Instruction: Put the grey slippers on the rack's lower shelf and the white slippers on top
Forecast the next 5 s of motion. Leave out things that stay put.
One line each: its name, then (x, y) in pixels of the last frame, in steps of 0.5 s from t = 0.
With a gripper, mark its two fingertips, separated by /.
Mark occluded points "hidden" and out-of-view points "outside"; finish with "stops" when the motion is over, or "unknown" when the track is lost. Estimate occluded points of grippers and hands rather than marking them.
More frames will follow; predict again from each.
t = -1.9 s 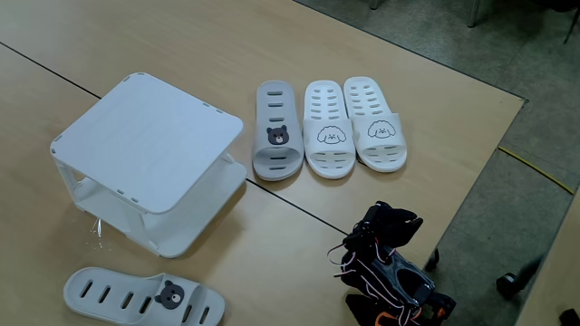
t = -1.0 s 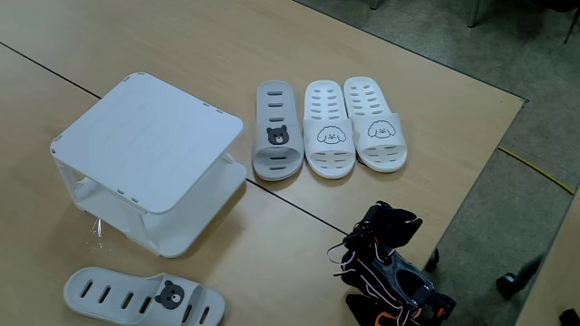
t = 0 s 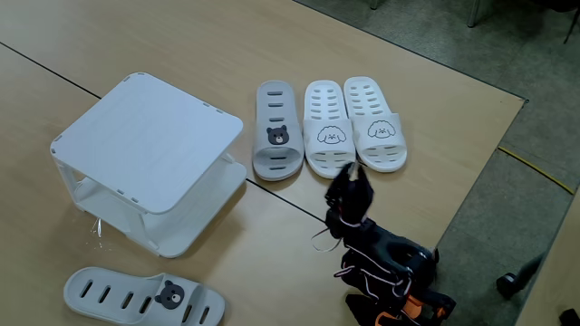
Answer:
grey bear slipper: (144, 299) (144, 299) (144, 299) (144, 299) (144, 299) (144, 299) (141, 299) (138, 299) (146, 298) (171, 294) (218, 272)
gripper: (357, 160)/(357, 160) (280, 162)/(280, 162) (242, 232)/(242, 232) (229, 296)/(230, 300) (217, 296)/(219, 303) (202, 295)/(206, 302) (184, 297)/(188, 304) (154, 281)/(157, 289) (143, 288)/(143, 289) (175, 273)/(175, 273) (225, 250)/(225, 250)

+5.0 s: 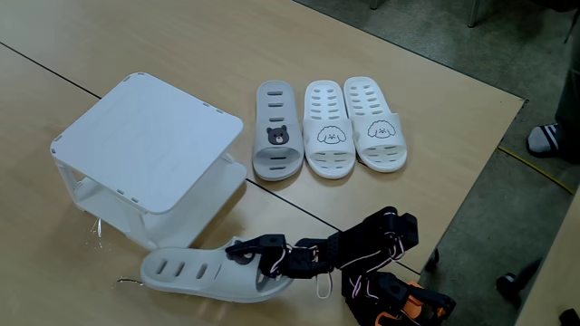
grey bear slipper: (218, 272) (222, 242) (224, 242) (215, 238) (191, 227) (168, 214) (148, 203) (142, 200) (146, 203) (158, 207) (159, 207)
gripper: (225, 250)/(225, 250) (236, 220)/(236, 221) (239, 222)/(239, 222) (229, 218)/(229, 218) (205, 206)/(205, 207) (175, 199)/(175, 199) (161, 183)/(161, 183) (155, 179)/(155, 180) (161, 186)/(163, 196) (169, 187)/(172, 204) (193, 196)/(197, 212)

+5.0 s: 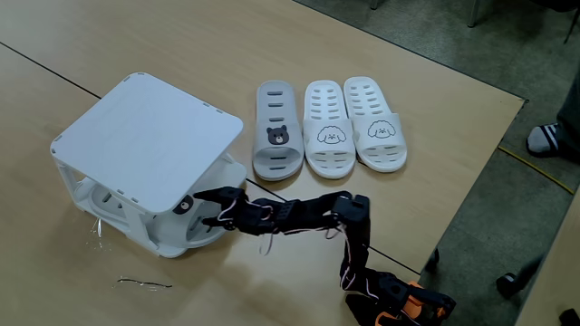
grey bear slipper: (277, 130) (277, 130) (277, 130) (277, 130) (277, 130) (277, 130) (277, 128) (275, 123) (287, 114) (304, 147) (297, 165)
gripper: (193, 196)/(197, 212) (241, 184)/(240, 191) (247, 204)/(247, 204) (282, 188)/(282, 188) (278, 151)/(276, 158) (273, 135)/(271, 142) (277, 118)/(275, 125) (276, 118)/(276, 118) (290, 101)/(290, 102) (310, 142)/(310, 142) (293, 163)/(293, 163)

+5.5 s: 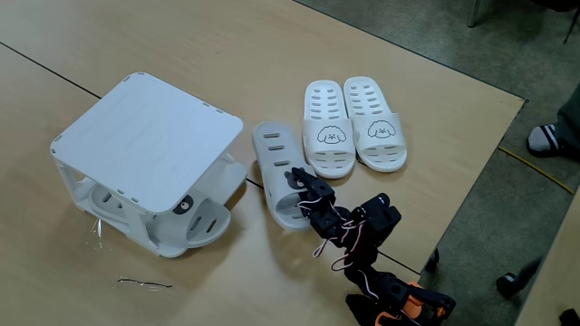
grey bear slipper: (159, 207) (159, 207) (157, 210) (156, 210) (152, 208) (148, 206) stops
grey bear slipper: (285, 177) (267, 189) (240, 210) (233, 204) (213, 189) (193, 173) (186, 166) (194, 166) (201, 168) stops
gripper: (292, 168)/(292, 169) (272, 181)/(272, 181) (251, 204)/(251, 204) (242, 198)/(242, 199) (216, 174)/(216, 174) (200, 159)/(200, 160) (194, 158)/(194, 158) (198, 158)/(198, 166) (212, 162)/(211, 177) (258, 150)/(256, 157) (297, 156)/(297, 156)

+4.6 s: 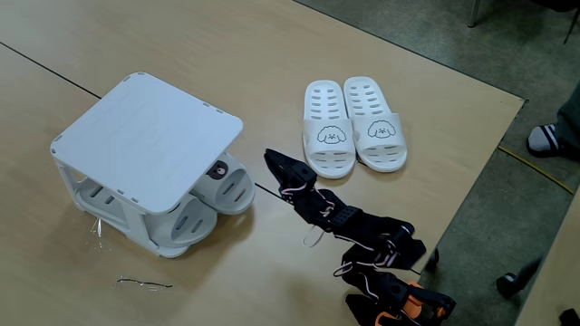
white puppy slipper: (328, 129) (328, 129) (328, 129) (328, 129) (328, 128) (327, 125) (342, 90) (333, 72) (246, 100) (179, 151) (134, 164)
gripper: (265, 150)/(265, 151) (303, 162)/(303, 162) (333, 163)/(333, 164) (326, 140)/(323, 147) (333, 121)/(327, 133) (330, 115)/(330, 116) (350, 76)/(349, 77) (339, 57)/(339, 58) (262, 70)/(262, 70) (192, 140)/(192, 140) (147, 141)/(147, 142)

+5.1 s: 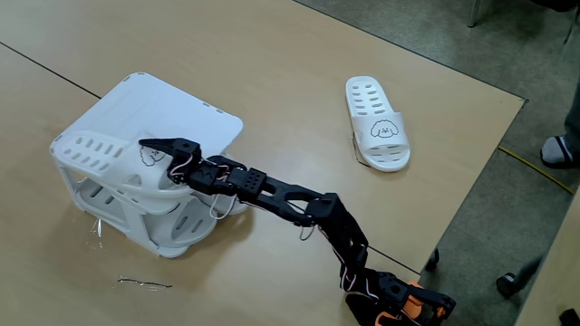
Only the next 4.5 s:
white puppy slipper: (126, 164) (127, 151) stops
gripper: (141, 142)/(141, 142) (143, 130)/(142, 141) (164, 136)/(165, 152) (243, 105)/(242, 106) (270, 154)/(270, 154) (305, 180)/(305, 180) (374, 164)/(373, 165) (387, 140)/(383, 147) (391, 128)/(385, 138) (377, 110)/(370, 121)

